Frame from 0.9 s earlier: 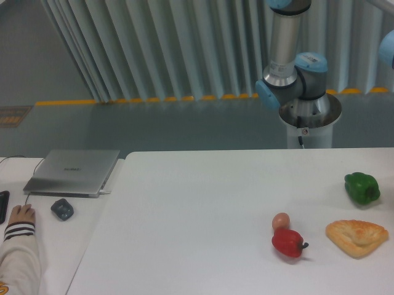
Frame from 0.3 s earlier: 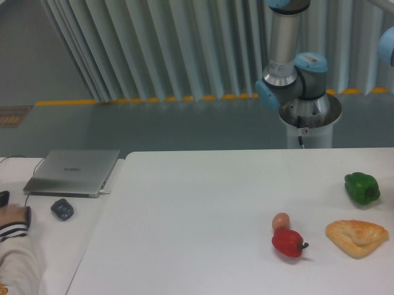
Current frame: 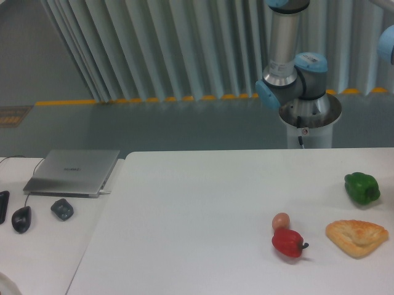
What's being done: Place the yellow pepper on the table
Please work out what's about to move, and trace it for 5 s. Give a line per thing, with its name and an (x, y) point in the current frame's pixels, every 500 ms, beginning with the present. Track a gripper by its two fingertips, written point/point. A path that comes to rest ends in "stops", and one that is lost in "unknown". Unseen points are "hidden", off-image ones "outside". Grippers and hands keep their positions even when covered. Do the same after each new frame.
yellow bell pepper: hidden hidden hidden hidden hidden hidden hidden hidden hidden (379, 179) (340, 194)
gripper: outside outside outside outside outside outside outside outside outside outside/(385, 175) (342, 200)/(333, 195)

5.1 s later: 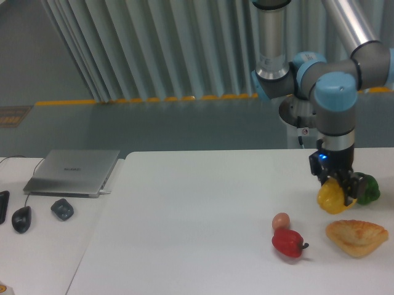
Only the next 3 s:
yellow bell pepper: (335, 196) (326, 211) (322, 221) (321, 224) stops
gripper: (341, 201)/(332, 196) (335, 214)/(327, 208) (338, 224)/(314, 205) (344, 218)/(318, 201) (388, 197)/(363, 175) outside/(390, 165) outside

